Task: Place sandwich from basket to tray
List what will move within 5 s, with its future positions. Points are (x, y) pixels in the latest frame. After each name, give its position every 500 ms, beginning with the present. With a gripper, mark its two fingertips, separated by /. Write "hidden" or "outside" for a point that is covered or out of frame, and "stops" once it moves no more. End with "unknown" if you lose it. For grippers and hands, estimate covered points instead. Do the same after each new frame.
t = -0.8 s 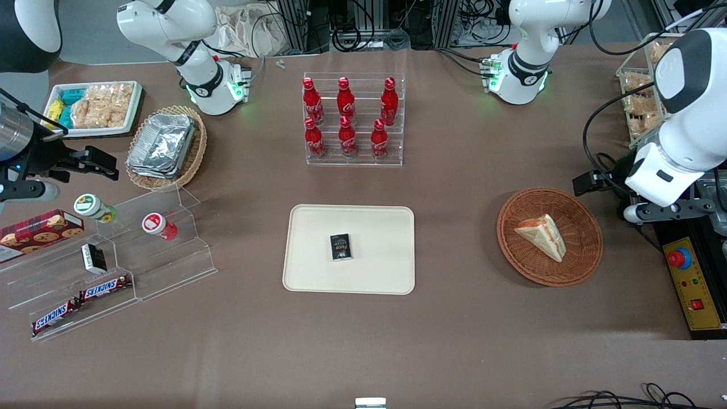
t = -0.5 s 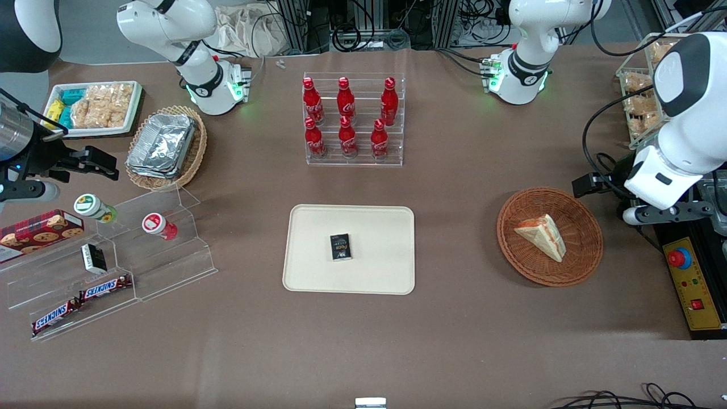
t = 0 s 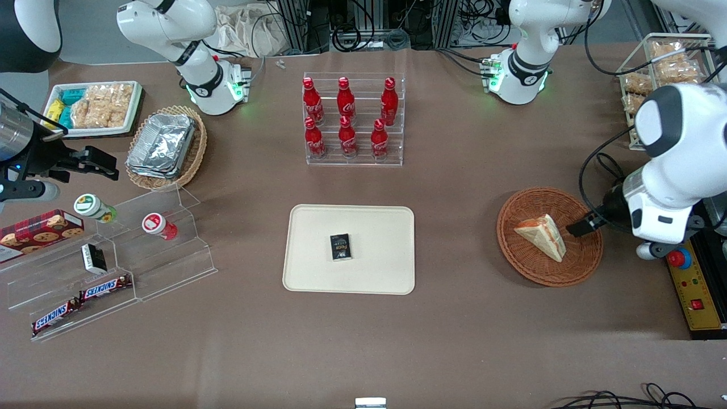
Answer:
triangular wrapped sandwich: (543, 236) (543, 236) (543, 236) (543, 236) (546, 239) (557, 249) (525, 253) (446, 250) (411, 251) hidden (395, 253)
gripper: (574, 236)/(603, 216) (563, 249)/(581, 223) (547, 254)/(563, 229) (537, 248)/(554, 224) (543, 247)/(550, 236) (567, 250)/(571, 244) (529, 255)/(536, 251) (432, 246)/(439, 244) (404, 241)/(410, 239) (395, 249)/(400, 249) (387, 249)/(406, 247)

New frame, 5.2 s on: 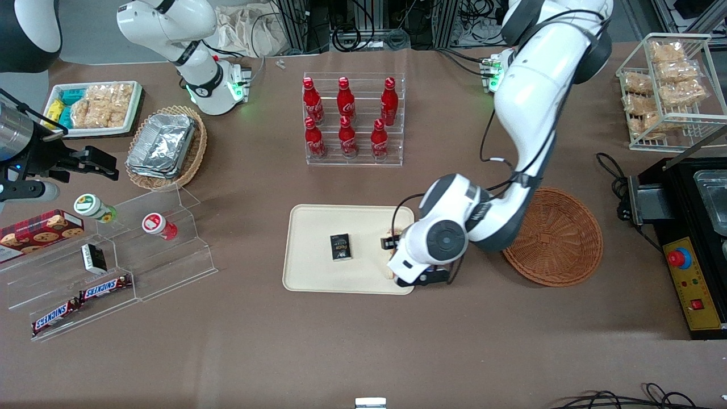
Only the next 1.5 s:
gripper: (392, 245)/(420, 241) (467, 215)/(504, 204) (549, 224)/(588, 214) (576, 193)/(617, 191)

